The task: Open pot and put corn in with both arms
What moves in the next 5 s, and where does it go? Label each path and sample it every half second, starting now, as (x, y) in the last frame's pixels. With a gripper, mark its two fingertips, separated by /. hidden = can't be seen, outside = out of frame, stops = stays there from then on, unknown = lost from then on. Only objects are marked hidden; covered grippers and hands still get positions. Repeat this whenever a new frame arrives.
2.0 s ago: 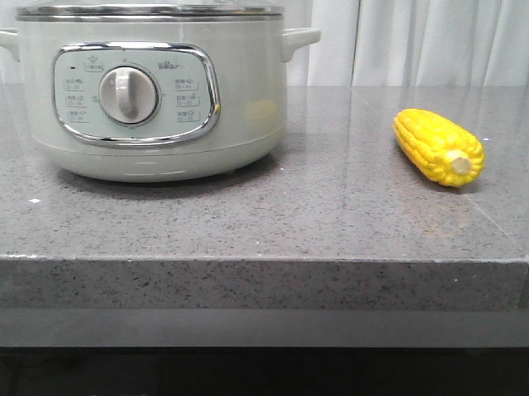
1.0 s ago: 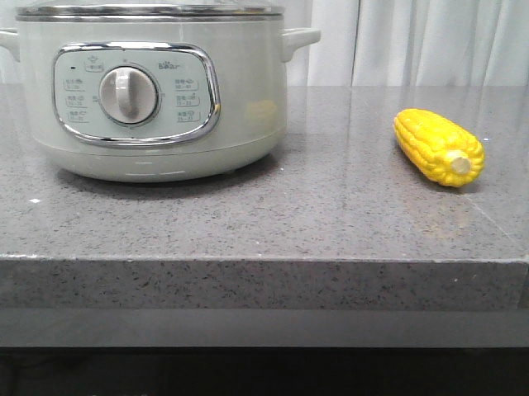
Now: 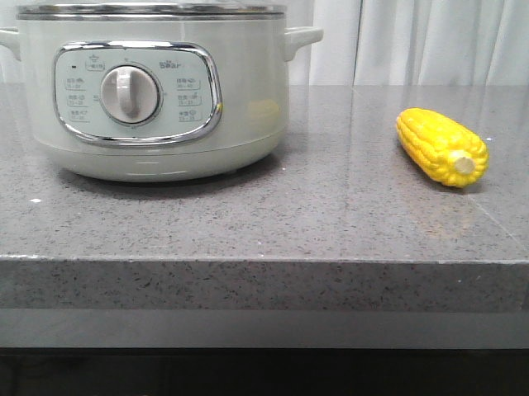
glass pot lid with steel rim: (150, 7) (150, 7) (150, 7) (150, 7) (150, 7) (149, 6) (146, 3) (145, 2) hidden hidden (8, 25)

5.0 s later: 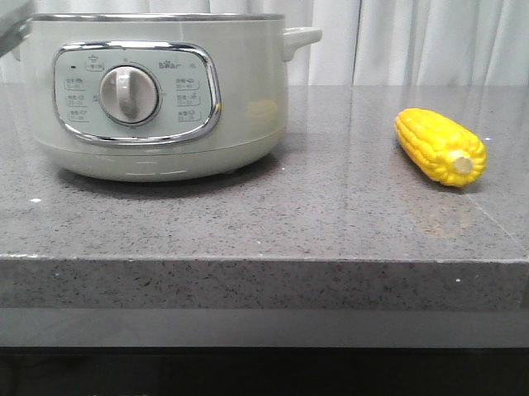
yellow corn cob: (439, 147) (439, 147) (441, 147) (349, 101) (256, 56) (164, 11) hidden hidden hidden hidden hidden
robot's right gripper: outside (510, 57)/outside (412, 114)/(467, 127) (418, 94)/(450, 102) outside outside/(204, 5) (167, 16)/(210, 28) (189, 19)/(190, 19) outside outside outside

